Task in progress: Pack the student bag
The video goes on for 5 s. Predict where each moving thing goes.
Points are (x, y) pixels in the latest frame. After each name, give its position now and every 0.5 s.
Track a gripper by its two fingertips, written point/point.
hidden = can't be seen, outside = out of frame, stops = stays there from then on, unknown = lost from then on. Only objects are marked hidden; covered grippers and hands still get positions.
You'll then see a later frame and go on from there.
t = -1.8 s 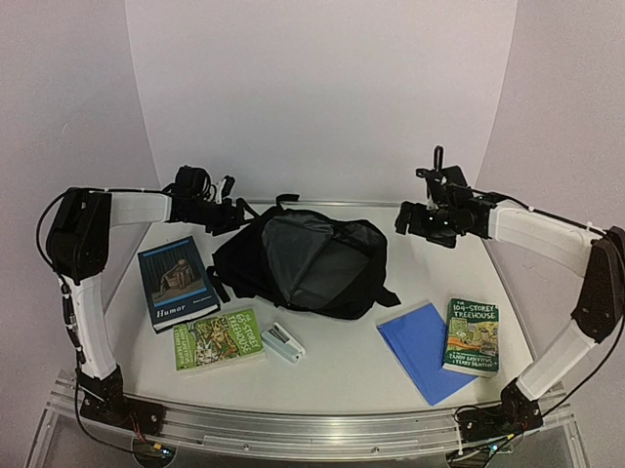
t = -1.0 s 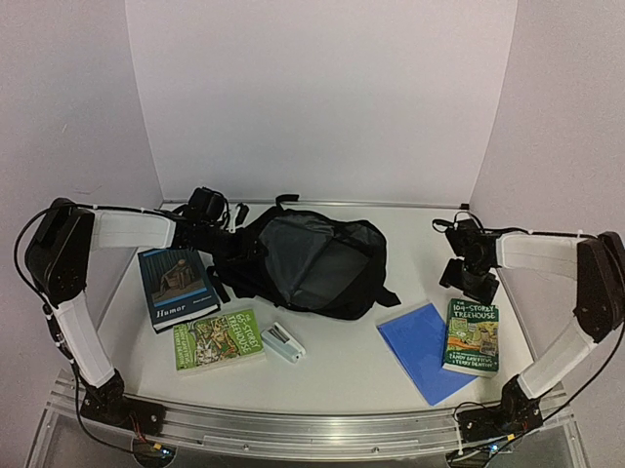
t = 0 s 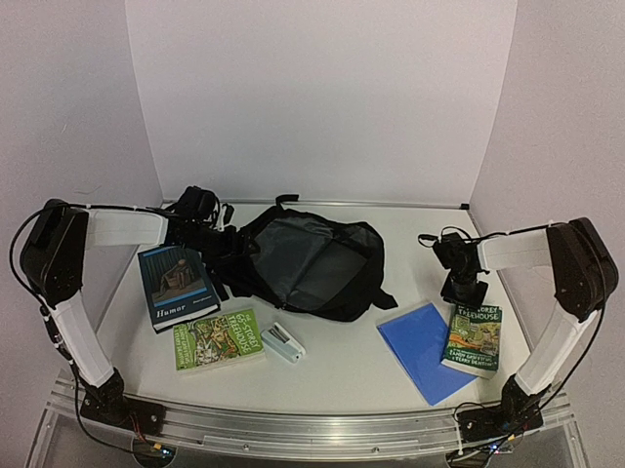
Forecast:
dark green 104-Storey Treehouse book: (473, 340) (454, 338) (417, 325) (392, 316) (391, 317) (388, 315) (364, 279) (344, 286) (345, 282) (350, 269) (362, 236)
blue folder: (429, 351) (412, 347) (407, 347) stops
robot's left gripper: (232, 259)/(259, 250) (219, 238)/(248, 227) (277, 251)/(303, 244) (345, 313)/(372, 312) (372, 323)/(384, 322) (369, 329)/(374, 329) (331, 272)/(335, 272) (305, 295)/(306, 296) (302, 294)/(302, 295) (302, 276)/(306, 280) (233, 225)/(256, 212)
robot's right gripper: (458, 300)/(473, 306) (446, 296)/(449, 298) (419, 274)/(421, 276) (396, 266)/(398, 267) (397, 263)/(399, 265) (396, 240)/(413, 255) (391, 216)/(418, 223) (358, 236)/(370, 237) (359, 253)/(360, 253) (369, 245)/(370, 245) (392, 213)/(397, 218)

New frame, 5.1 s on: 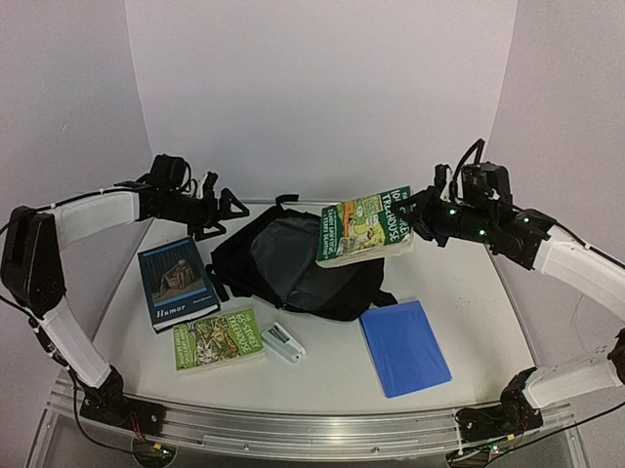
dark green 104-Storey Treehouse book: (365, 227) (362, 241) (362, 251) (358, 261) (350, 264) (333, 249) (316, 245) (306, 248) (313, 259) (311, 259) (304, 256)
robot's left gripper: (227, 230)/(249, 214) (242, 259)/(259, 241) (256, 256)/(266, 243) (269, 229)/(269, 229) (283, 213)/(284, 213) (285, 204)/(285, 204) (285, 204)/(286, 203) (288, 205)/(288, 205) (286, 207)/(286, 207) stops
robot's right gripper: (394, 208)/(398, 214) (390, 223)/(394, 229) (390, 234)/(395, 240) (396, 248)/(400, 253) (380, 253)/(383, 259) (369, 234)/(372, 240) (347, 232)/(349, 238) (330, 238)/(334, 247) (342, 238)/(354, 253) (339, 252)/(350, 263) (335, 264)/(340, 269)

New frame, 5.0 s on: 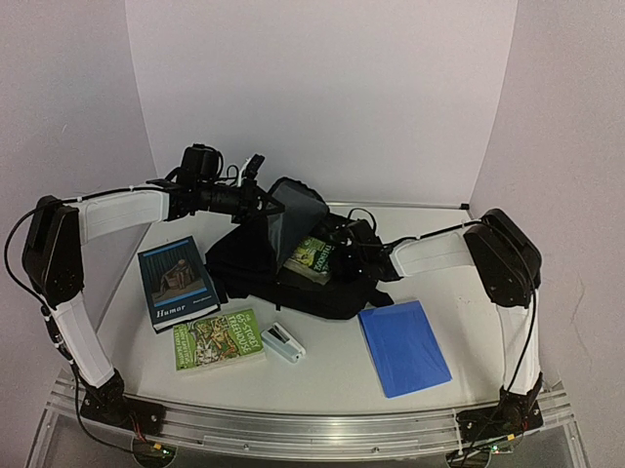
dark green 104-Storey Treehouse book: (304, 255) (289, 250) stops
blue folder: (405, 348) (405, 348) (405, 348) (405, 348) (405, 348) (405, 349) (402, 351) (392, 358) (377, 362) (362, 365) (377, 343)
robot's left gripper: (283, 209)/(283, 209) (282, 211)/(282, 211) (253, 223)/(253, 223) (226, 252)/(239, 243) (207, 257)/(230, 243) (199, 257)/(222, 241) (198, 258)/(222, 242) (201, 264)/(225, 248) (212, 267)/(234, 252) (214, 270)/(236, 255) (216, 260)/(236, 248)
robot's right gripper: (332, 263)/(337, 268) (311, 248)/(316, 253) (314, 225)/(327, 233) (356, 221)/(374, 231) (416, 264)/(429, 276) (417, 296)/(430, 307) (412, 304)/(421, 313) (409, 315)/(415, 322) (394, 330)/(399, 335) (384, 332)/(384, 332) (397, 300)/(397, 300)

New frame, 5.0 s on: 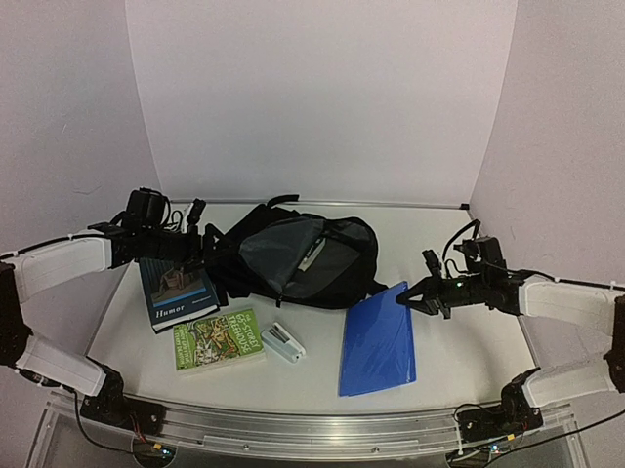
blue folder: (378, 341) (381, 315) (363, 323) (344, 331) (332, 334) (311, 290) (299, 235) (310, 217) (312, 220) (326, 217) (368, 235)
robot's left gripper: (217, 260)/(237, 248) (257, 244)/(272, 242) (297, 272)/(307, 276) (315, 298)/(319, 300) (317, 301)/(317, 301) (297, 284)/(299, 284) (271, 214)/(273, 212) (272, 200)/(272, 197) (272, 205)/(272, 201) (245, 222)/(262, 204) (226, 253)/(246, 230)
robot's right gripper: (399, 299)/(399, 299) (398, 270)/(398, 270) (365, 277)/(365, 277) (351, 283)/(351, 283) (348, 283)/(349, 283) (350, 241)/(369, 250) (368, 232)/(374, 249) (360, 239)/(358, 250) (356, 231)/(356, 231) (358, 225)/(358, 225) (390, 242)/(390, 242)

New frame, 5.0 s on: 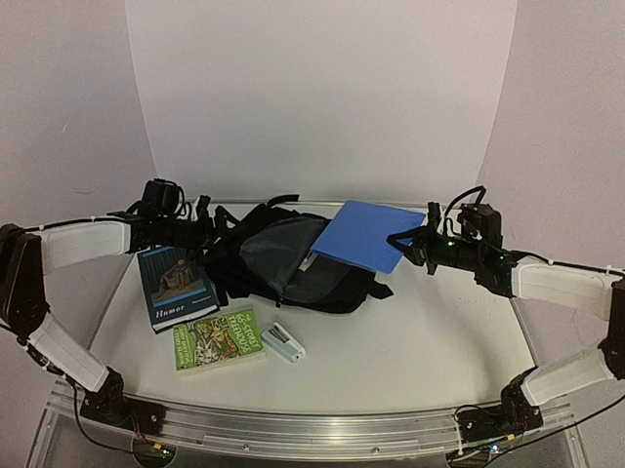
blue folder: (368, 235) (370, 236) (371, 240) (366, 254) (354, 244) (334, 246) (303, 246) (291, 249) (290, 249) (284, 247) (286, 247)
robot's left gripper: (226, 252)/(246, 229) (236, 265)/(252, 245) (250, 255)/(254, 248) (263, 215)/(263, 215) (264, 209)/(264, 209) (264, 208)/(265, 208) (273, 210)/(273, 210) (274, 215)/(274, 215) (273, 218)/(273, 218) (272, 219)/(272, 219) (255, 223)/(256, 222)
robot's right gripper: (390, 240)/(390, 240) (391, 242)/(391, 242) (395, 244)/(395, 244) (390, 255)/(390, 255) (379, 246)/(379, 246) (362, 249)/(362, 249) (321, 246)/(321, 248) (316, 246)/(327, 260) (325, 253)/(334, 261) (310, 245)/(315, 250) (313, 228)/(329, 240)

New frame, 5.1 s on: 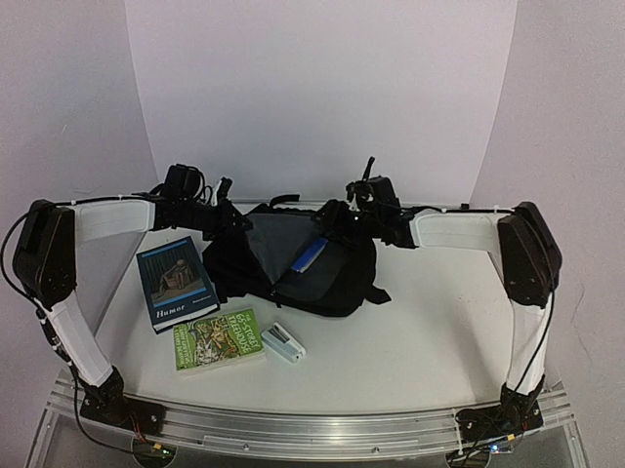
light green 65-Storey Treehouse book: (219, 341) (219, 341) (219, 341) (219, 341) (219, 341) (221, 339) (223, 336) (216, 314) (228, 293) (253, 279) (263, 278)
robot's left gripper: (249, 228)/(251, 226) (198, 250)/(224, 234) (165, 330)/(192, 304) (167, 348)/(190, 326) (173, 344)/(190, 328) (179, 340)/(191, 328) (177, 341)/(191, 326) (157, 267)/(181, 247) (220, 250)/(234, 239) (238, 258)/(250, 247) (252, 255)/(253, 253)
robot's right gripper: (314, 219)/(332, 232) (319, 226)/(344, 239) (243, 321)/(271, 324) (247, 351)/(274, 354) (243, 347)/(269, 350) (241, 341)/(262, 347) (248, 342)/(253, 343) (244, 317)/(249, 318) (276, 280)/(280, 280) (296, 269)/(300, 269) (307, 267)/(311, 268)

